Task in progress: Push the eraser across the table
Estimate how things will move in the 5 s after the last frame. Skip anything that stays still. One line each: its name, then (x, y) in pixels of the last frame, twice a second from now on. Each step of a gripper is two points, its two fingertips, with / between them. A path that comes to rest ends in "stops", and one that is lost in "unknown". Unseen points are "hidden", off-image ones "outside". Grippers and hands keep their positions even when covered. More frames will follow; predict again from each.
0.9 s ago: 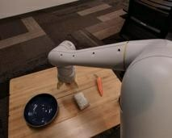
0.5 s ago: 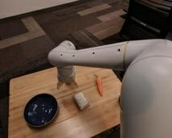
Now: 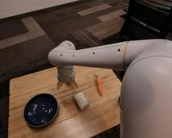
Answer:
black eraser: (123, 99) (123, 99) (123, 99) (123, 99) (123, 99) (123, 99) (123, 99) (128, 100) (134, 102) stops
robot's right gripper: (60, 91)/(77, 89) (60, 91)/(77, 89) (60, 91)/(77, 89) (60, 91)/(77, 89) (62, 91)/(78, 89) (74, 93)/(90, 92) (92, 99)/(108, 99) (110, 106)/(126, 107) (114, 106)/(131, 107) (104, 102)/(119, 101) (110, 106)/(124, 105)

